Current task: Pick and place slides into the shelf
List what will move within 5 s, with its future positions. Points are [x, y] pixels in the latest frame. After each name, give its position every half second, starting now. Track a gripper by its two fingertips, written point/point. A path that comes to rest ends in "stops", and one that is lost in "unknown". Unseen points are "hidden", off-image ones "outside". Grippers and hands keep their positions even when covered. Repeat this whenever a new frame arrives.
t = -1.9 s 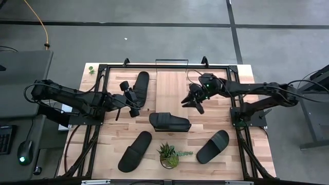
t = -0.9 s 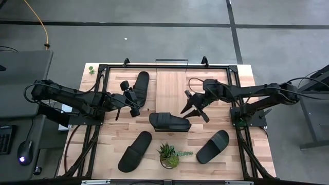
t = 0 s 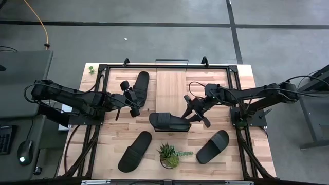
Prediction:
robot's right gripper: [183, 123]/[181, 120] [181, 114]/[180, 111] [183, 113]/[182, 110] [190, 111]/[191, 108] [190, 113]/[191, 110] [188, 119]/[190, 116] [194, 120]/[195, 117] [197, 126]/[199, 123] [198, 133]/[200, 130] [208, 138]/[210, 134] [205, 138]/[208, 135]

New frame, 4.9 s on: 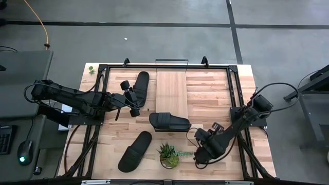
black slide sandal: [213, 146] [213, 146] [213, 146] [213, 146] [213, 146] [213, 146] [212, 146] [211, 144] [210, 142] [208, 140] [204, 128]
robot's right gripper: [207, 138]/[209, 135] [203, 139]/[205, 136] [211, 148]/[212, 145] [214, 147]/[216, 142] [213, 146]/[216, 137] [215, 146]/[219, 137] [217, 144]/[220, 136] [218, 142]/[221, 136] [219, 137]/[219, 137] [215, 132]/[215, 132] [208, 119]/[208, 119]

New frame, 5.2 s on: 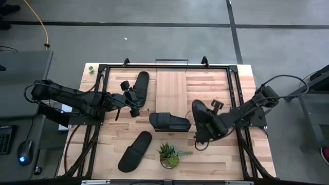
black slide sandal: [203, 121] [197, 100] [179, 115] [174, 130] [169, 136] [166, 135] [165, 132] [165, 129] [166, 123] [166, 119] [166, 112]
robot's left gripper: [143, 91]/[145, 98] [143, 91]/[146, 98] [149, 101]/[149, 108] [150, 116]/[146, 123] [149, 120]/[145, 127] [153, 122]/[149, 129] [154, 121]/[150, 128] [152, 124]/[151, 125] [154, 120]/[153, 121] [152, 116]/[152, 117] [153, 111]/[153, 112]
robot's right gripper: [206, 112]/[206, 112] [201, 93]/[201, 93] [184, 107]/[184, 107] [174, 124]/[174, 124] [170, 124]/[170, 124] [165, 124]/[165, 124] [164, 123]/[164, 123] [166, 119]/[166, 119] [167, 114]/[168, 111] [167, 112]/[169, 105] [180, 106]/[183, 100]

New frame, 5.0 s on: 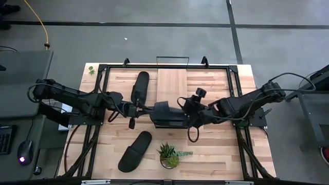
black slide sandal: [166, 112] [163, 101] [165, 100] [167, 100] [171, 98] [171, 101] stops
robot's left gripper: [153, 111]/[153, 112] [151, 105]/[151, 106] [150, 103]/[150, 103] [156, 100]/[155, 100] [160, 99]/[159, 100] [160, 101]/[160, 102] [160, 102]/[160, 102] [159, 100]/[158, 101] [158, 101]/[157, 102] [159, 99]/[156, 105] [154, 100]/[151, 108]

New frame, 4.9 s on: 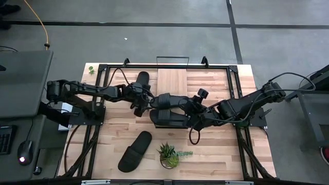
robot's left gripper: [155, 99]/[153, 108] [150, 98]/[149, 106] [147, 98]/[146, 106] [147, 94]/[147, 102] [139, 96]/[139, 104] [136, 97]/[136, 104] [139, 98]/[139, 105] [139, 93]/[139, 99] [138, 89]/[139, 94] [138, 90]/[138, 91] [135, 88]/[135, 88]
robot's right gripper: [181, 105]/[184, 99] [185, 93]/[189, 88] [176, 93]/[179, 87] [171, 97]/[173, 92] [171, 97]/[173, 91] [169, 100]/[170, 94] stops

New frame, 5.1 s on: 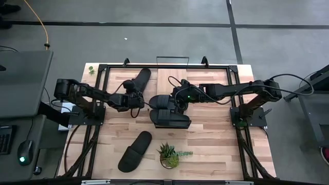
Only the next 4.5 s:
robot's left gripper: [135, 87]/[135, 87] [136, 86]/[136, 86] [133, 87]/[133, 87] [131, 91]/[131, 91] [133, 94]/[133, 94] [133, 94]/[133, 94] [133, 94]/[133, 94] [134, 95]/[135, 95] [136, 96]/[136, 96] [133, 93]/[135, 96]
robot's right gripper: [169, 101]/[171, 95] [169, 101]/[171, 95] [170, 97]/[172, 92] [166, 96]/[169, 90] [163, 89]/[165, 84] [163, 82]/[168, 77] [159, 78]/[163, 75] [153, 79]/[156, 77] [154, 77]/[154, 77] [153, 75]/[154, 74]

